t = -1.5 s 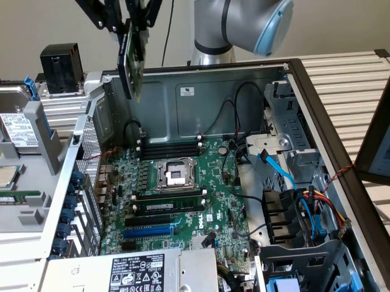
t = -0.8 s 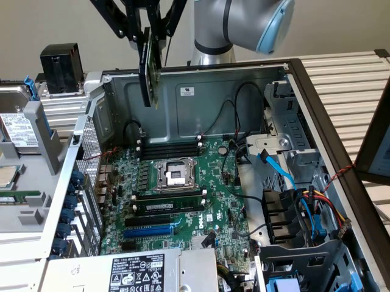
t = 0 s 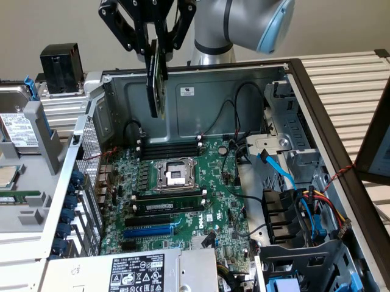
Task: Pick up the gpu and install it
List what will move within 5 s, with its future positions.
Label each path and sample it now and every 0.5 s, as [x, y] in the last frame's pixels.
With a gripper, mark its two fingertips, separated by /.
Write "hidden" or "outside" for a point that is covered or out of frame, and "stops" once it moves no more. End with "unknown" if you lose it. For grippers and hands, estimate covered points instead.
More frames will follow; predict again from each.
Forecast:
black two-finger gripper: [151, 78]/[164, 78] [153, 80]/[166, 80] [155, 82]/[168, 82] [154, 84]/[168, 83] [154, 86]/[167, 84] [154, 88]/[166, 85] [153, 89]/[165, 86] [152, 90]/[164, 86] [152, 92]/[163, 86] stops

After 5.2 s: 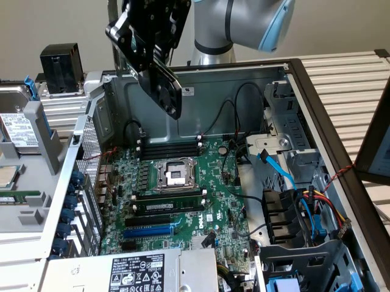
graphics card with black cooler: [152, 82] [151, 82] [149, 82] [147, 82] [145, 82] [145, 83] [144, 85] [144, 87] [145, 89] [146, 90] [147, 91]
black two-finger gripper: [151, 94]/[161, 88] [150, 95]/[159, 88] [149, 96]/[158, 89] [148, 97]/[156, 89] [147, 98]/[154, 90] [148, 99]/[154, 91] [150, 101]/[155, 93] [152, 102]/[155, 94] [155, 104]/[157, 96] [158, 105]/[159, 97] [160, 105]/[160, 97]

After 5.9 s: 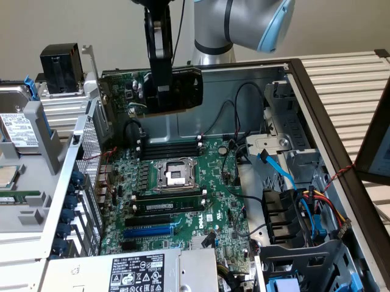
graphics card with black cooler: [150, 92] [150, 95] [150, 97] [150, 100] [151, 104] [152, 109] [150, 112] [149, 116] [149, 122] [149, 128] [149, 134]
black two-finger gripper: [165, 105]/[164, 97] [165, 108]/[164, 100] [165, 110]/[164, 102] [165, 112]/[164, 104] [165, 116]/[164, 108] [165, 120]/[164, 112] [163, 124]/[162, 116] [161, 127]/[160, 119] [160, 134]/[160, 126] [160, 141]/[159, 133] [160, 147]/[159, 139]

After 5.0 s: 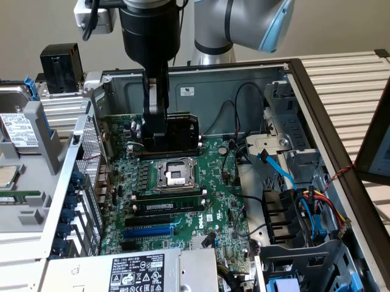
graphics card with black cooler: [149, 134] [149, 136] [150, 137] [149, 135] [149, 137] [148, 140] [147, 145] [145, 148] [144, 154] [144, 163] [144, 173]
black two-finger gripper: [160, 147]/[159, 139] [160, 148]/[159, 140] [160, 149]/[159, 141] [160, 148]/[159, 140] [159, 149]/[158, 141] [158, 152]/[157, 144] [156, 157]/[156, 149] [154, 160]/[154, 152] [154, 166]/[154, 158] [154, 174]/[154, 166] [154, 185]/[154, 177]

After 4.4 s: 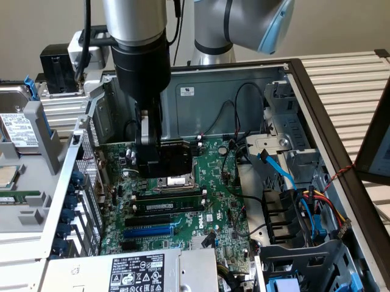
graphics card with black cooler: [144, 161] [144, 171] [145, 180] [145, 188] [144, 194] [143, 197] [142, 201] [140, 204] [139, 207] stops
black two-finger gripper: [154, 172]/[154, 164] [154, 183]/[154, 175] [154, 192]/[154, 184] [153, 200]/[153, 192] [152, 206]/[152, 198] [150, 209]/[150, 202] [148, 212]/[149, 205] [146, 216]/[147, 208] [144, 219]/[145, 212] stops

